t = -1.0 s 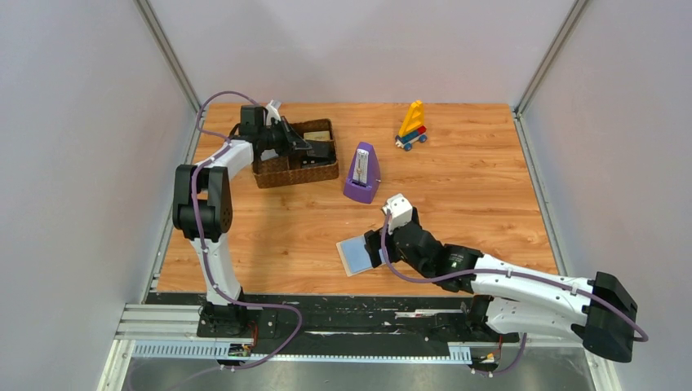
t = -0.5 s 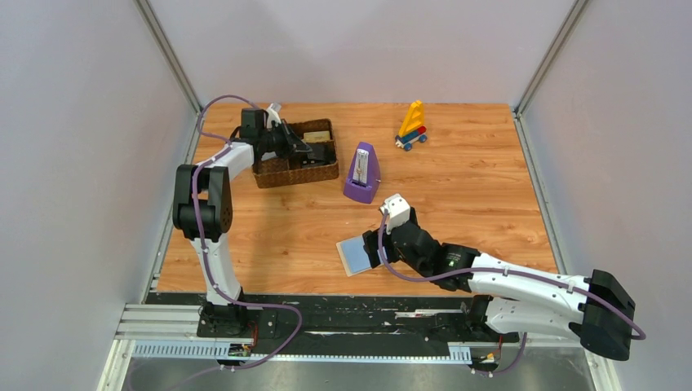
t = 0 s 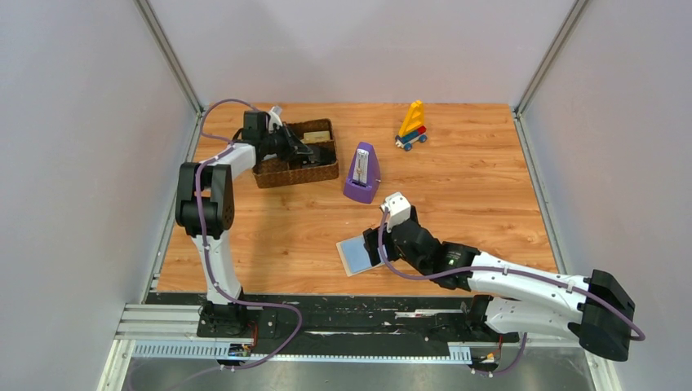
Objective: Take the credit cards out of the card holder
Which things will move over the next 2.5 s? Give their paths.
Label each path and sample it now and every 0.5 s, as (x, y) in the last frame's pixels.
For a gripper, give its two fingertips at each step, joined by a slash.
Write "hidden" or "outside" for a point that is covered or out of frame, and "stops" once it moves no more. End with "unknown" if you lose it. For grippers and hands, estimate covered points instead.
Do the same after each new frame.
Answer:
robot's left gripper: (312, 151)/(312, 151) (314, 152)/(315, 151) (312, 150)/(316, 147) (309, 152)/(314, 149) (306, 154)/(312, 150) (291, 136)/(310, 130)
robot's right gripper: (366, 245)/(393, 229) (365, 242)/(393, 227) (365, 242)/(393, 227) (366, 241)/(393, 226) (364, 239)/(392, 225) (364, 225)/(394, 220)

